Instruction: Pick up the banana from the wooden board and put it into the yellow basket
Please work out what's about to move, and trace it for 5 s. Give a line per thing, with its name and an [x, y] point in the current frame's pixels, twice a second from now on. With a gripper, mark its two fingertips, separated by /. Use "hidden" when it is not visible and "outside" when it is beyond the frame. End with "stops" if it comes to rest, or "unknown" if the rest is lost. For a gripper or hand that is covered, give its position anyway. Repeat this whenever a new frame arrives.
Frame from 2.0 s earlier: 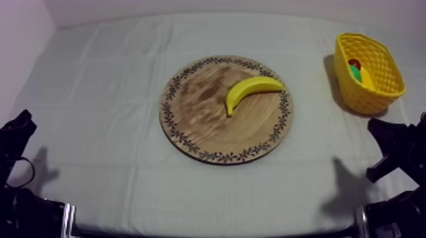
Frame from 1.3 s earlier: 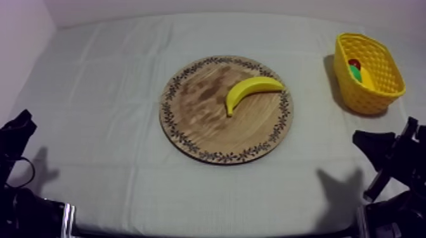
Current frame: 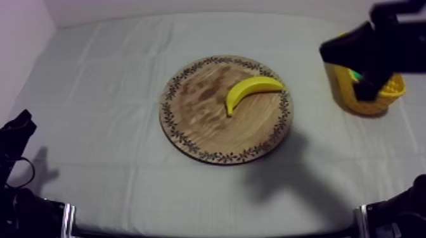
robot's right gripper: [325, 46]/[325, 46] [273, 8]/[273, 8] [266, 7]/[266, 6] [275, 5]/[275, 4] [276, 12]/outside [279, 30]/outside [264, 76]/[254, 33] [259, 95]/[252, 58] [246, 100]/[243, 65] [244, 97]/[241, 70] [245, 94]/[244, 79]

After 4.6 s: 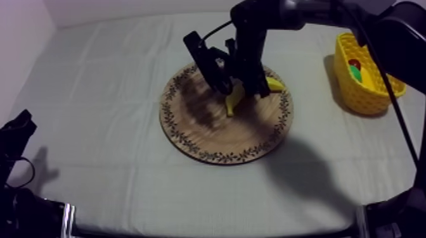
yellow banana: [251, 88] [252, 88] [256, 59] [266, 28] [287, 7] [320, 2] [357, 4] [383, 12] [387, 29] [377, 57] [368, 74]
robot's right gripper: [243, 95]/[241, 72] [246, 94]/[245, 79] [249, 70]/[247, 54] [262, 22]/[260, 3] [276, 9]/outside outside outside [377, 9]/[390, 6] [384, 23]/[397, 21] [370, 56]/[383, 54] [358, 65]/[384, 60]

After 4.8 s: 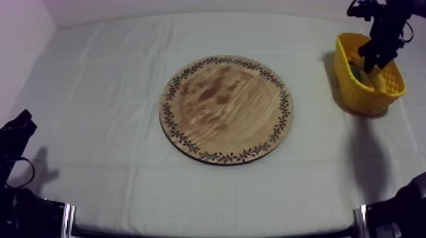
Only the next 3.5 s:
robot's right gripper: [363, 66]/[380, 63] [361, 54]/[390, 49] [372, 20]/[397, 18] [389, 25]/[400, 24] [399, 69]/[400, 68] [397, 106]/[397, 106] [382, 121]/[382, 121] [382, 120]/[382, 120]

